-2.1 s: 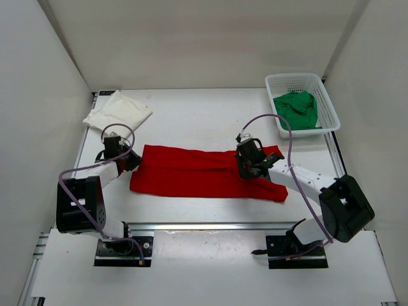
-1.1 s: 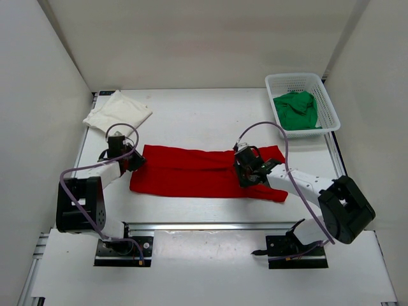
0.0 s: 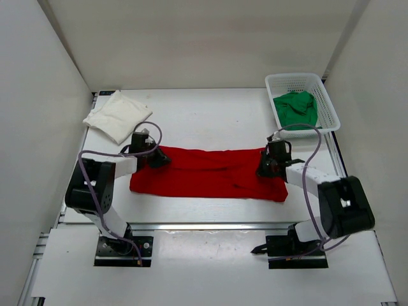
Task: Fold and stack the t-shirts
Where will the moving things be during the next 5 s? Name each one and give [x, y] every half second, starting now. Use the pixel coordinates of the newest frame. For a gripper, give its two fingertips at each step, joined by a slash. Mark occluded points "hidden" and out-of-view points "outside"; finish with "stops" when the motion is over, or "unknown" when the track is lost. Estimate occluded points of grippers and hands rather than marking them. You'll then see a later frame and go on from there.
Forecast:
red t-shirt: [208, 173] [194, 155] [196, 143] [196, 143] [197, 144] [218, 152] [221, 154] [221, 155] [221, 158] [224, 137] [224, 132]
robot's left gripper: [168, 161]/[170, 159] [143, 162]/[145, 159] [162, 166]/[165, 165] [164, 163]/[165, 163] [164, 165]/[165, 165] [172, 176]/[179, 175] [176, 196]/[187, 197] [185, 202]/[190, 203] [185, 196]/[185, 196] [199, 138]/[199, 138] [201, 125]/[205, 124]
robot's right gripper: [256, 172]/[256, 172] [232, 133]/[232, 133] [227, 101]/[231, 102] [199, 173]/[204, 172] [189, 171]/[190, 171] [239, 170]/[244, 171] [240, 206]/[246, 207] [239, 215]/[239, 215] [242, 209]/[242, 209] [247, 150]/[247, 150] [249, 136]/[250, 136]

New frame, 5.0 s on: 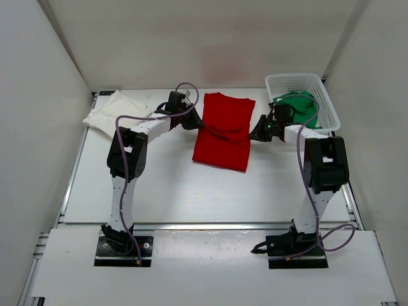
red t-shirt: [224, 132] [224, 132] [218, 143] [218, 144] [218, 144] [210, 166] [211, 146] [211, 142] [211, 142] [210, 139] [211, 138]
robot's left gripper: [202, 126]/[204, 124] [202, 140]/[207, 138] [195, 170]/[200, 167] [182, 177]/[192, 174] [189, 174]/[189, 174] [177, 197]/[177, 197] [186, 126]/[186, 126] [178, 123]/[186, 116] [204, 134]/[211, 129] [186, 126]/[191, 119] [173, 139]/[185, 131]
robot's right gripper: [249, 136]/[249, 136] [242, 146]/[242, 146] [235, 173]/[236, 173] [240, 183]/[247, 184] [237, 182]/[237, 182] [235, 204]/[235, 204] [236, 125]/[236, 125] [234, 118]/[240, 120] [225, 126]/[225, 126] [228, 125]/[228, 125] [222, 121]/[231, 123]

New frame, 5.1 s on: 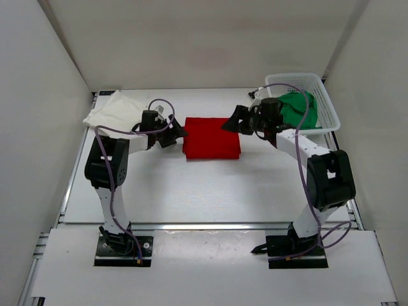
red t-shirt: [212, 138] [211, 126] [181, 112] [116, 119] stops
green t-shirt: [296, 111] [296, 111] [296, 111] [296, 111] [296, 111] [296, 111] [296, 111] [296, 111] [293, 91] [234, 69] [227, 127]
robot's left gripper: [176, 142]/[188, 134] [206, 136]/[207, 136] [176, 84]/[177, 83] [108, 140]/[110, 123] [98, 146]/[101, 127] [120, 144]/[125, 131] [205, 170]/[211, 170] [214, 186]/[221, 187] [210, 179]/[217, 179] [178, 154]/[183, 151] [156, 154]/[160, 148]
robot's right gripper: [222, 128]/[231, 129] [231, 160]/[238, 161] [236, 165]/[243, 166] [224, 179]/[231, 179] [227, 155]/[227, 155] [236, 112]/[238, 112] [296, 99]/[302, 101] [291, 107]/[300, 109] [298, 93]/[299, 93] [258, 44]/[258, 44] [234, 148]/[235, 148]

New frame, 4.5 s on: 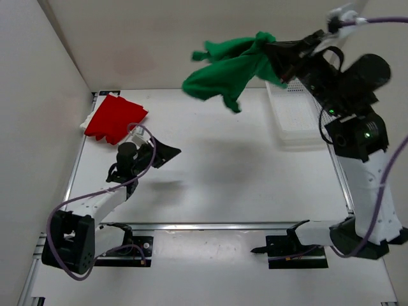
green t-shirt: [235, 68] [227, 126] [220, 182] [220, 182] [220, 182] [221, 182] [221, 182] [223, 180] [222, 178] [218, 177] [214, 175]
robot's left gripper: [175, 153]/[180, 149] [158, 155]/[162, 150] [188, 183]/[198, 184] [175, 175]/[185, 175] [173, 185]/[182, 185] [179, 189]/[189, 190] [180, 189]/[190, 191] [200, 195]/[211, 201] [214, 201]/[222, 207] [203, 175]/[204, 175] [186, 161]/[186, 161]
robot's right gripper: [260, 44]/[260, 44] [234, 152]/[235, 153] [242, 156]/[248, 157] [212, 198]/[221, 191] [207, 194]/[207, 194] [209, 190]/[216, 183] [212, 192]/[212, 192] [254, 150]/[259, 151] [251, 166]/[256, 166] [250, 183]/[256, 183] [244, 188]/[244, 188]

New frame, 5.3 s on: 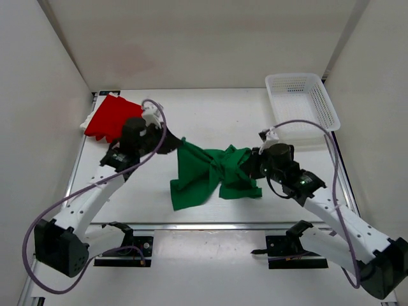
green t-shirt: [212, 175] [194, 160] [194, 149] [203, 145] [203, 145] [203, 145] [203, 145] [204, 145] [204, 145] [205, 145] [208, 144]
robot's left gripper: [181, 141]/[181, 141] [119, 67]/[119, 67] [151, 87]/[154, 86] [146, 131]/[157, 127] [139, 191]/[149, 182] [144, 183]/[146, 181] [146, 176]/[147, 175] [158, 165]/[159, 165] [161, 166]/[161, 166] [163, 164]/[163, 164] [154, 89]/[154, 89]
robot's right gripper: [240, 167]/[240, 167] [241, 130]/[241, 130] [247, 121]/[248, 122] [243, 139]/[249, 139] [242, 179]/[247, 178] [245, 179]/[251, 179] [261, 176]/[272, 179] [273, 170]/[281, 173] [274, 168]/[278, 170] [272, 165]/[272, 165] [292, 111]/[292, 111]

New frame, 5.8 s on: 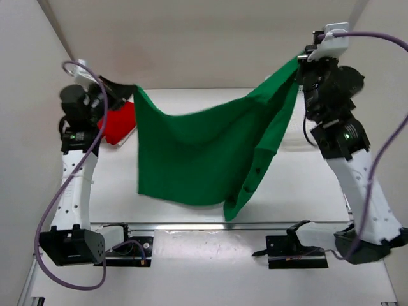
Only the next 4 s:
green t-shirt: [212, 144] [209, 114] [201, 83] [205, 112] [209, 144] [209, 138] [209, 133] stops
robot's left gripper: [135, 86]/[135, 85] [151, 75]/[151, 74] [111, 45]/[112, 45] [132, 150]/[133, 149] [138, 171]/[138, 171] [141, 151]/[141, 151] [140, 139]/[141, 138] [133, 155]/[138, 148] [140, 162]/[143, 158]
robot's right gripper: [304, 50]/[304, 50] [270, 53]/[270, 53] [304, 12]/[304, 12] [265, 167]/[265, 167] [271, 186]/[271, 186] [267, 147]/[267, 147] [262, 114]/[262, 114] [262, 141]/[262, 141] [271, 162]/[279, 167]

